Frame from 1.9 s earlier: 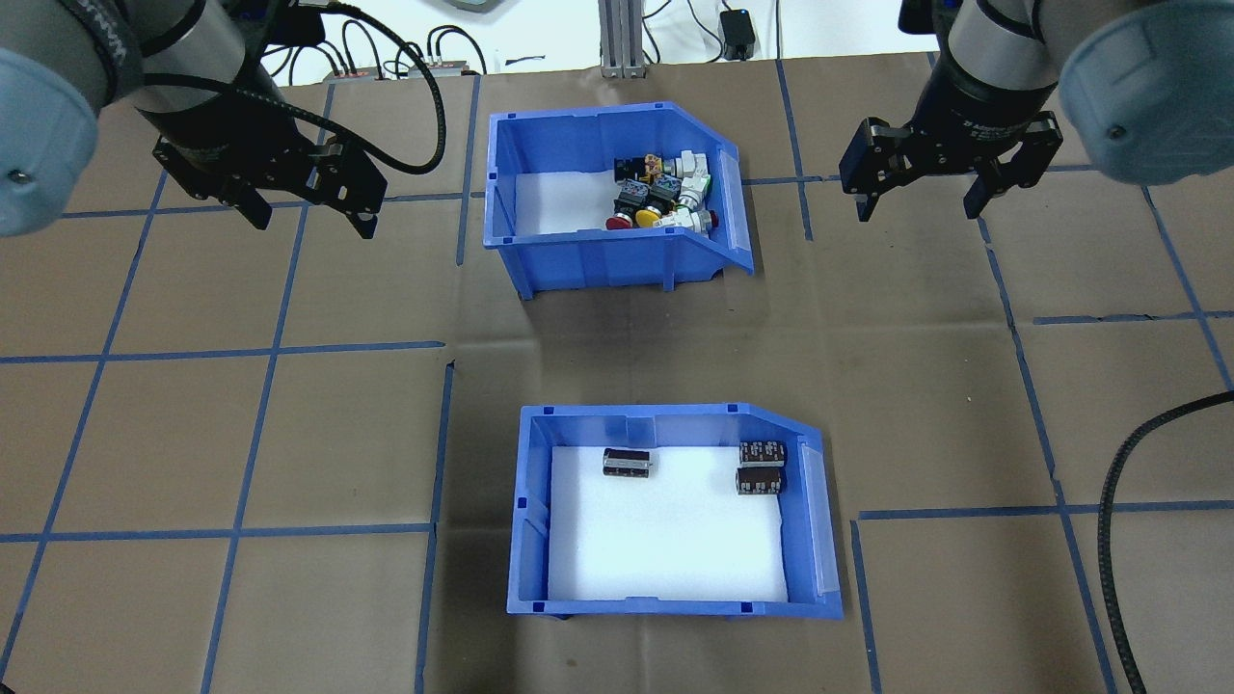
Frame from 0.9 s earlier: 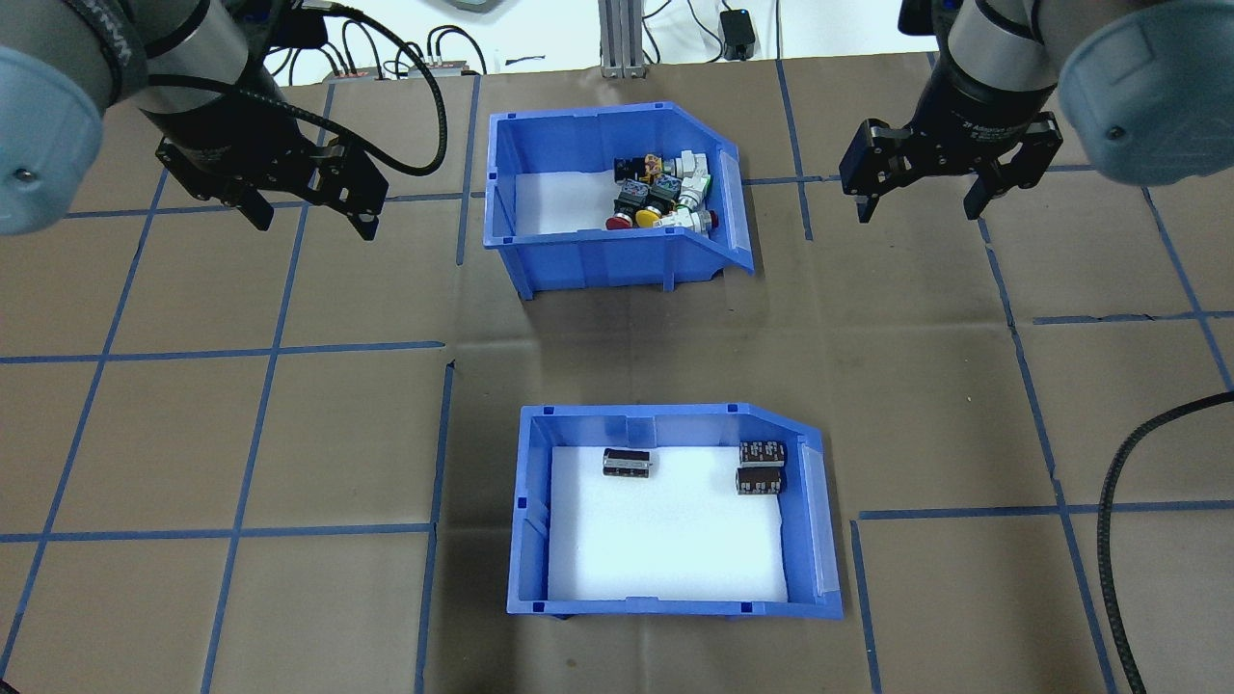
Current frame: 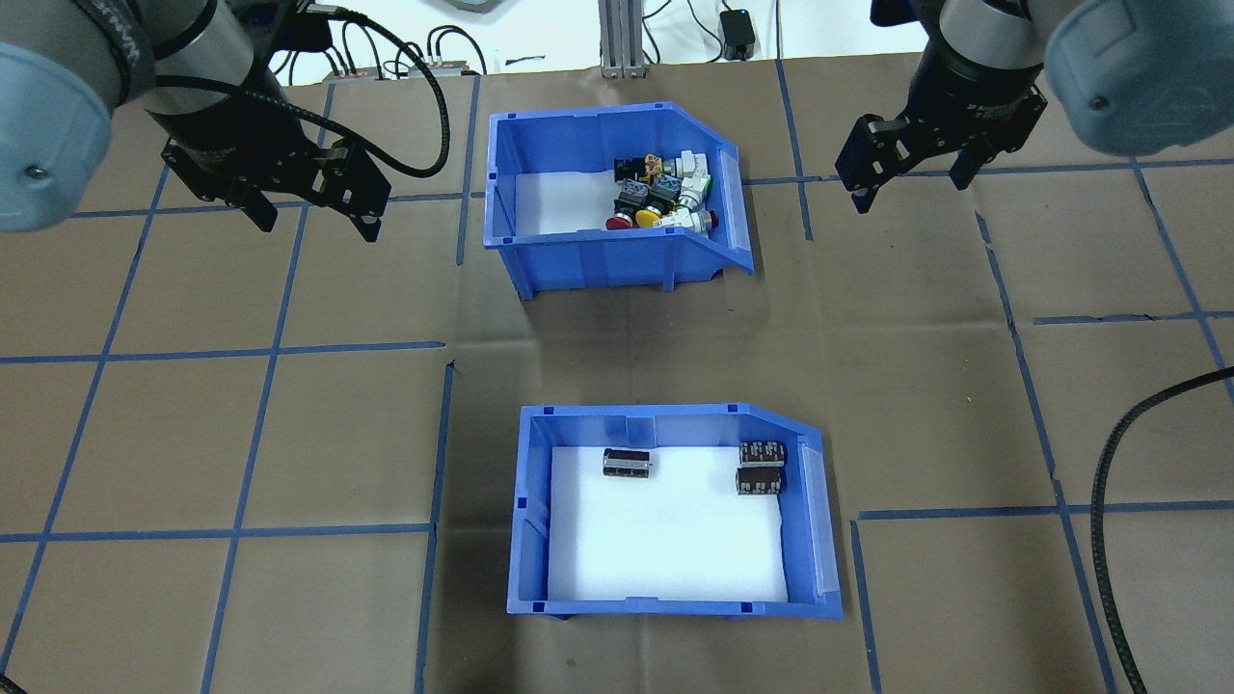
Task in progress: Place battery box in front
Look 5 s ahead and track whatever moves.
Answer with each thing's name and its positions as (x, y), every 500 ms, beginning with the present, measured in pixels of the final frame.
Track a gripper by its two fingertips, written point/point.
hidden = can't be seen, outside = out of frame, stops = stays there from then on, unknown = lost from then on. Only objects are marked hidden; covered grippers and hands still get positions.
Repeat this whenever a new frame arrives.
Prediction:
blue bin with batteries: (673, 509) (673, 509) (673, 509) (673, 509) (673, 509) (673, 509) (673, 509) (673, 509) (675, 512) (661, 489) (583, 395)
blue bin with push buttons: (617, 199) (617, 199) (617, 199) (617, 199) (617, 199) (617, 199) (617, 199) (624, 184) (755, 119) (927, 117) (1018, 161)
robot's left gripper: (275, 224)/(371, 233) (288, 276)/(386, 276) (360, 403)/(446, 347) (477, 515)/(522, 427) (575, 601)/(581, 503) (620, 637)/(614, 539) (646, 663)/(635, 566) (645, 667)/(636, 589) (637, 629)/(637, 628) (618, 593)/(618, 593) (551, 475)/(551, 475)
robot's right gripper: (861, 206)/(953, 185) (794, 171)/(865, 130) (650, 167)/(693, 110) (585, 225)/(600, 162) (579, 271)/(585, 211) (579, 280)/(582, 247) (589, 254)/(589, 252) (600, 229)/(600, 229) (722, 167)/(722, 167) (939, 145)/(939, 145) (1043, 209)/(1043, 209)

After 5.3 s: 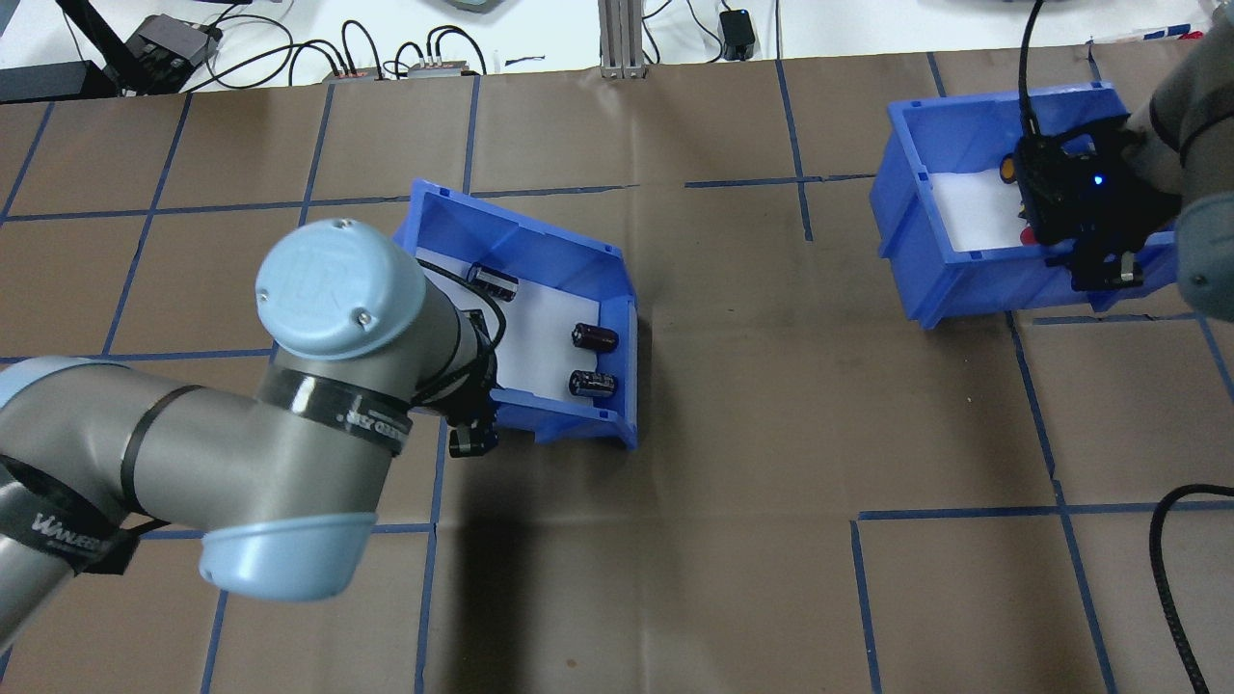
blue bin with batteries: (513, 314) (527, 223) (610, 155) (674, 148) (691, 160) (684, 193) stops
blue bin with push buttons: (1028, 202) (1029, 232) (1026, 236) (1020, 267) (1001, 338) (978, 388) (926, 408) (869, 425) (808, 426) (738, 412) (712, 417)
robot's left gripper: (497, 402)/(497, 402) (500, 297)/(500, 297) (591, 211)/(591, 211) (650, 196)/(650, 196) (664, 213)/(661, 187) (664, 224)/(658, 172) (613, 197)/(604, 137) (510, 182)/(512, 109) (373, 201)/(431, 136) (304, 198)/(395, 174) (283, 213)/(379, 209)
robot's right gripper: (1053, 262)/(1053, 262) (1056, 303)/(1056, 303) (1056, 305)/(1056, 305) (1051, 330)/(1051, 330) (1031, 422)/(1031, 422) (1002, 473)/(1002, 473) (940, 492)/(940, 492) (873, 514)/(873, 514) (796, 512)/(796, 512) (709, 499)/(709, 499) (690, 525)/(687, 491)

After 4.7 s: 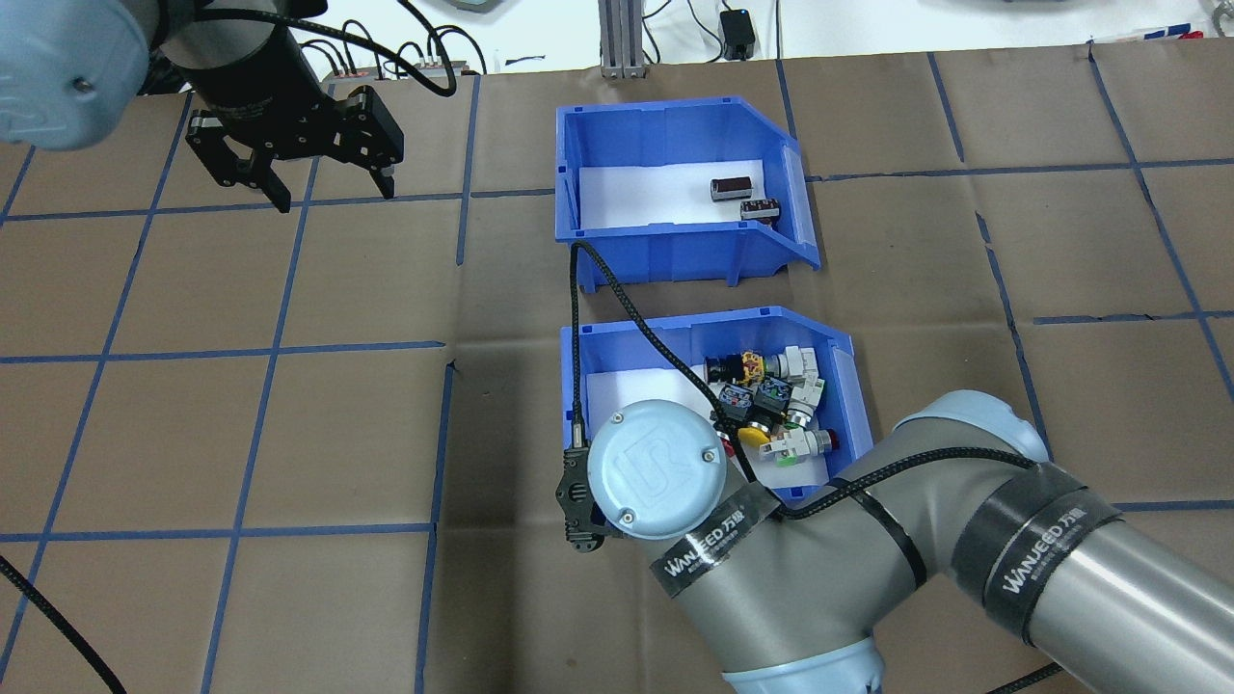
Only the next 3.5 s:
robot's left gripper: (292, 204)/(387, 191) (280, 217)/(377, 218) (273, 252)/(370, 258) (266, 270)/(364, 276) stops
robot's right gripper: (693, 503)/(693, 503) (690, 554)/(684, 466) (695, 540)/(690, 450) (755, 468)/(766, 374) (850, 330)/(915, 262) (879, 226)/(977, 203) (870, 189)/(971, 185) (866, 188)/(967, 185)

